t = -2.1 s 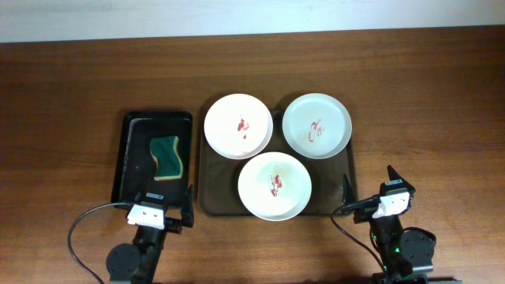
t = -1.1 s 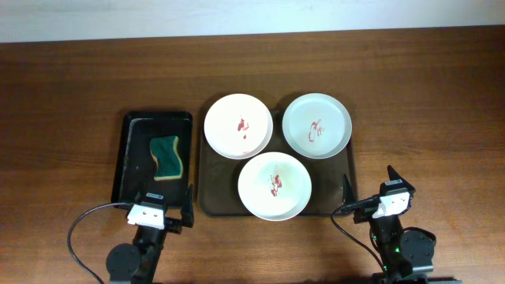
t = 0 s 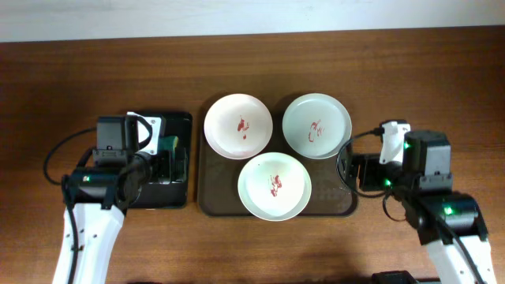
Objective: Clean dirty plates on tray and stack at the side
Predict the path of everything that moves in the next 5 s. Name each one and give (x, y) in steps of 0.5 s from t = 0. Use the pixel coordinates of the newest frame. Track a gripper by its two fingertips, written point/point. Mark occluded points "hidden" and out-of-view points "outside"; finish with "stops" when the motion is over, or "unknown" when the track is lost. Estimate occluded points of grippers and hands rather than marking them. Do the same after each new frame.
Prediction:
green and yellow sponge: (166, 158) (167, 160) (168, 165) (168, 166) (160, 132) (151, 98) (171, 119) (223, 161) (282, 185) (270, 180) (235, 169)
robot's left gripper: (145, 158)/(186, 160) (156, 155)/(182, 150) (170, 165)/(170, 165) (173, 169)/(173, 169) (164, 133)/(164, 133) (152, 113)/(152, 113) (160, 156)/(160, 156) (250, 161)/(250, 161) (281, 187)/(281, 187) (269, 188)/(269, 188) (255, 165)/(255, 165)
robot's right gripper: (342, 157)/(382, 155) (333, 155)/(370, 154) (327, 161)/(363, 160) (304, 183)/(309, 183) (303, 183)/(303, 183) (303, 183)/(303, 183) (303, 182)/(303, 182) (302, 182)/(304, 182) (303, 183)/(304, 183) (304, 187)/(305, 187) (304, 186)/(312, 186)

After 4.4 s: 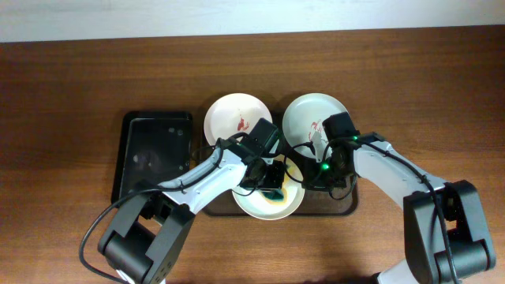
green and yellow sponge: (279, 183) (244, 172) (209, 160) (172, 159) (174, 159) (174, 162) (173, 164) (174, 162) (175, 159) stops
cream white plate: (268, 185) (271, 183) (274, 181) (275, 181) (275, 181) (275, 181) (275, 181) (275, 180) (276, 179) (277, 178) (284, 155)
robot's left gripper: (276, 186)/(276, 186) (255, 172)/(255, 172) (213, 157)/(213, 157) (172, 156)/(177, 156) (168, 149)/(184, 148) (160, 164)/(189, 162) (158, 158)/(192, 156) (178, 151)/(178, 151) (159, 158)/(195, 154) stops
robot's right gripper: (304, 187)/(305, 187) (305, 186)/(310, 187) (307, 187)/(311, 187) (306, 187)/(312, 187) (306, 187)/(312, 187) (306, 187)/(313, 187) (305, 187)/(313, 188) (305, 187)/(313, 188) (307, 188)/(312, 188) (312, 177)/(312, 177) (342, 154)/(342, 154)

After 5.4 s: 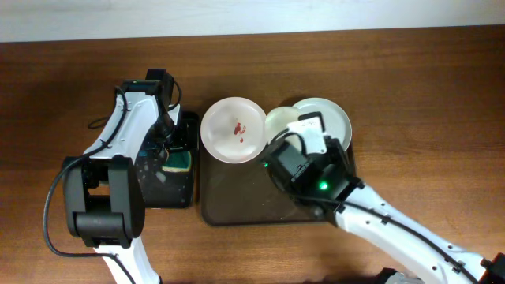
cream white plate: (289, 136) (396, 142) (392, 148) stops
pale pink plate: (234, 130) (234, 130) (234, 130) (234, 130) (234, 129) (234, 124) (233, 120) (233, 115) (249, 157) (251, 165) (251, 164)
pale blue plate: (316, 130) (316, 130) (316, 130) (316, 130) (316, 129) (316, 124) (315, 120) (314, 116) stops
dark brown tray: (279, 170) (279, 170) (279, 170) (279, 170) (279, 169) (278, 164) (277, 158) (276, 153) stops
robot's left gripper: (160, 158)/(196, 153) (160, 158)/(196, 153) (160, 158)/(196, 153) (160, 158)/(196, 153) (160, 158)/(196, 153) (160, 158)/(196, 153) (160, 157)/(196, 153) (160, 157)/(196, 153) (163, 153)/(195, 149) (179, 155)/(180, 155) (175, 150)/(175, 150)
robot's right gripper: (329, 138)/(329, 138) (428, 162)/(428, 162) (353, 181)/(357, 182) (292, 231)/(292, 231) (289, 230)/(289, 230) (285, 214)/(287, 214) (273, 87)/(295, 80) (260, 113)/(264, 112) (283, 163)/(286, 162) (284, 165)/(287, 165) (282, 159)/(282, 159)

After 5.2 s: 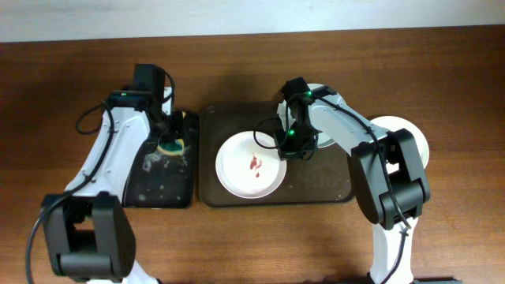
green and yellow sponge: (171, 136) (173, 156) (175, 175) (191, 173) (240, 147) (252, 152) (251, 153) (247, 146) (234, 145) (240, 136) (253, 138)
robot's left gripper: (172, 136)/(172, 136) (148, 105)/(148, 105) (173, 176)/(173, 176) (181, 180)/(182, 180) (246, 153)/(246, 153) (255, 152)/(255, 152) (239, 157)/(239, 157) (257, 147)/(257, 146) (212, 142)/(212, 142) (251, 141)/(251, 141) (255, 149)/(255, 149)
robot's right gripper: (282, 159)/(282, 159) (282, 159)/(282, 159) (282, 159)/(282, 159) (280, 159)/(285, 159) (281, 155)/(281, 155) (281, 156)/(281, 156) (279, 158)/(280, 158) (280, 158)/(280, 158) (280, 159)/(282, 159) (283, 148)/(285, 148) (277, 154)/(279, 154)

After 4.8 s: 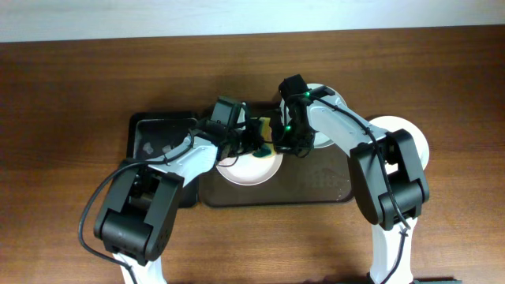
green and yellow sponge: (263, 139) (234, 136) (201, 151) (174, 163) stops
pale pink plate: (249, 153) (246, 159) (246, 159) (246, 159) (246, 159) (256, 149) (262, 134) (291, 119) (341, 117) (368, 133) (391, 145)
robot's left gripper: (263, 142)/(263, 142) (235, 140)/(236, 140) (163, 163)/(184, 161) (176, 155)/(176, 155) (174, 169)/(174, 169) (164, 165)/(196, 160) stops
robot's right gripper: (279, 152)/(280, 153) (278, 156)/(280, 156) (278, 156)/(280, 156) (278, 156)/(280, 156) (278, 156)/(280, 156) (283, 158)/(283, 158) (303, 137)/(303, 137) (297, 119)/(297, 119) (416, 144)/(416, 144) (370, 125)/(387, 134) (340, 92)/(359, 94)

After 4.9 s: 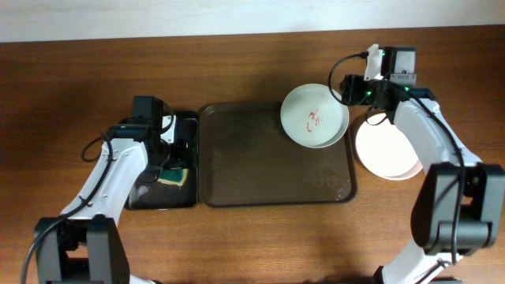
green and yellow sponge: (174, 167) (174, 167) (174, 167) (172, 145) (170, 123) (159, 100) (160, 102) (201, 129) (242, 151) (257, 157) (224, 153)
pale blue plate: (314, 116) (307, 114) (261, 155) (261, 155) (261, 155) (262, 155) (262, 155) (259, 160) (258, 163) stops
robot's left gripper: (163, 165)/(198, 160) (163, 165)/(198, 160) (158, 163)/(191, 159) (174, 165)/(174, 165) (166, 125)/(166, 125) (155, 105)/(155, 105) (156, 107)/(156, 107) (178, 157)/(178, 157) (253, 149)/(253, 149) (255, 164)/(255, 164) (244, 151)/(244, 151)
robot's right gripper: (342, 85)/(364, 86) (339, 116)/(339, 116) (294, 153)/(296, 153) (294, 153)/(297, 153) (293, 152)/(299, 153) (295, 150)/(302, 150) (295, 150)/(301, 150) (298, 153)/(301, 153) (291, 161)/(291, 161) stops

